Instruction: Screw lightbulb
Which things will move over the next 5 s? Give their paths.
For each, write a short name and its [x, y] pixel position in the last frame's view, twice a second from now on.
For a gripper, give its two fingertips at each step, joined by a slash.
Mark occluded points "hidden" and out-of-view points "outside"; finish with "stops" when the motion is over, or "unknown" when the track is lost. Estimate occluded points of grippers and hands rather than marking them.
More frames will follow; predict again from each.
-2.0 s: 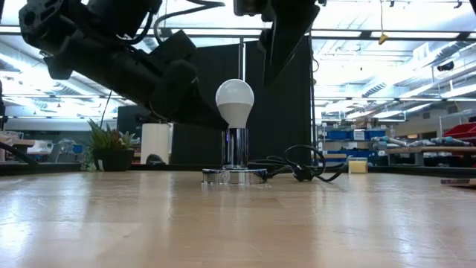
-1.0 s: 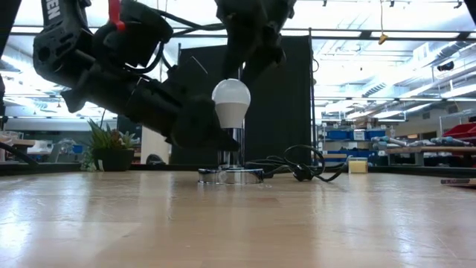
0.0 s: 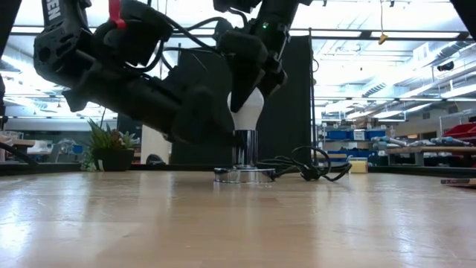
white light bulb: [245, 108] [246, 108] [246, 108] [250, 106] stops
robot's left gripper: [230, 146]/[241, 147] [245, 155]/[259, 159] [246, 156]/[256, 159] [247, 155]/[257, 158] [249, 156]/[259, 159] [249, 155]/[259, 159] [250, 156]/[260, 159] [249, 157]/[259, 159] stops
robot's right gripper: [235, 110]/[249, 115] [237, 109]/[247, 115] [234, 110]/[248, 115] [235, 109]/[244, 115] [250, 110]/[236, 111] [262, 111]/[231, 106] [253, 102]/[235, 103] [249, 105]/[261, 112] [232, 112]/[255, 121] [231, 115]/[254, 121] [239, 113]/[245, 122]

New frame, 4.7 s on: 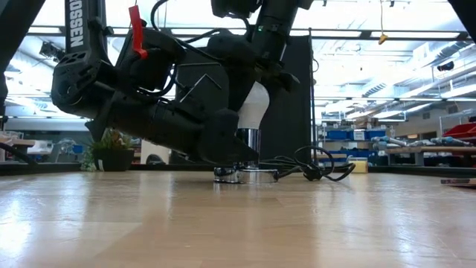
robot's right gripper: [233, 115]/[253, 122] [249, 115]/[237, 119] [258, 121]/[229, 114] [239, 109]/[230, 109] [234, 106]/[261, 115] [237, 112]/[265, 120] [234, 114]/[251, 121] [255, 119]/[234, 116] [262, 120]/[236, 112] [251, 95]/[256, 100] [231, 109]/[258, 118]

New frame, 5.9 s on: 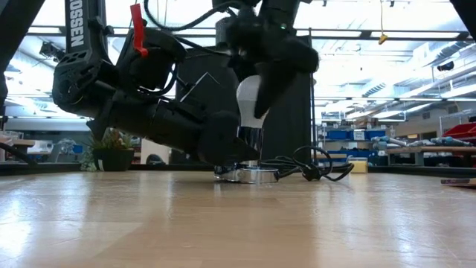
robot's right gripper: [257, 116]/[240, 114] [256, 112]/[227, 101] [230, 89]/[250, 94] [235, 111]/[259, 114] [238, 113]/[247, 113] [260, 118]/[236, 110] [246, 109]/[224, 101] [233, 109]/[256, 113] [235, 109]/[263, 117] [239, 109]/[253, 115] [269, 116]/[239, 108]

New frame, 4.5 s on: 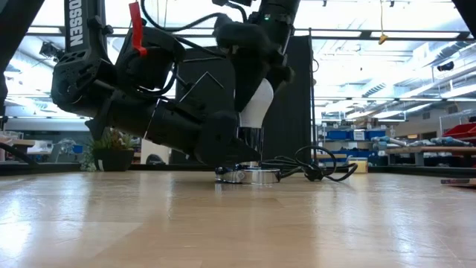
robot's right gripper: [239, 109]/[253, 115] [269, 116]/[239, 108] [251, 110]/[222, 96] [232, 106]/[255, 112] [240, 109]/[261, 116] [253, 111]/[240, 110] [261, 113]/[234, 106] [235, 88]/[235, 91] [234, 93]/[261, 103] [267, 107]/[277, 105] [270, 106]/[275, 103]

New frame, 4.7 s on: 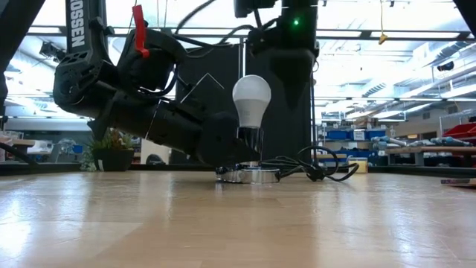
robot's right gripper: [293, 109]/[298, 96] [249, 101]/[257, 97] [299, 110]/[294, 98] [260, 108]/[263, 106] [246, 105]/[248, 108] [252, 105]/[242, 109] [247, 104]/[247, 110] [265, 112]/[234, 106] [266, 101]/[231, 92] [268, 87]/[242, 86] [251, 83]/[255, 96]

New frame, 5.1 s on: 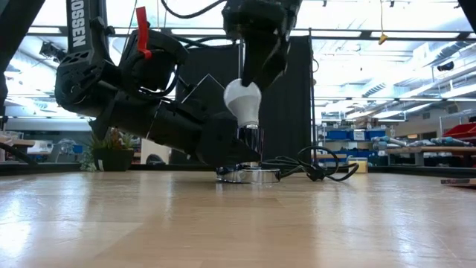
white light bulb: [244, 104] [239, 104] [253, 90] [277, 64] [319, 116] [343, 143] [353, 153] [364, 164] stops
chrome lamp socket base: [249, 159] [249, 159] [249, 159] [249, 159] [249, 159] [245, 159] [239, 159] [232, 159] [228, 159] stops
black power cord with plug: [315, 165] [315, 165] [315, 165] [315, 165] [315, 165] [312, 165] [306, 166] [301, 166] [298, 166] stops
robot's left gripper: [248, 161]/[258, 164] [248, 161]/[258, 164] [248, 162]/[257, 165] [247, 162]/[257, 165] [247, 162]/[257, 165] [248, 163]/[257, 166] [245, 171]/[255, 176] [232, 163]/[244, 169] [217, 126]/[223, 126] [189, 78]/[190, 69] [162, 107]/[160, 92]
robot's right gripper: [247, 85]/[254, 99] [232, 116]/[242, 124] [232, 112]/[236, 116] [275, 81]/[277, 81] [339, 134]/[340, 130] [360, 163]/[369, 163] [368, 181]/[379, 182] [353, 159]/[366, 162] [323, 92]/[324, 106] [334, 78]/[322, 91] [363, 97]/[347, 109]

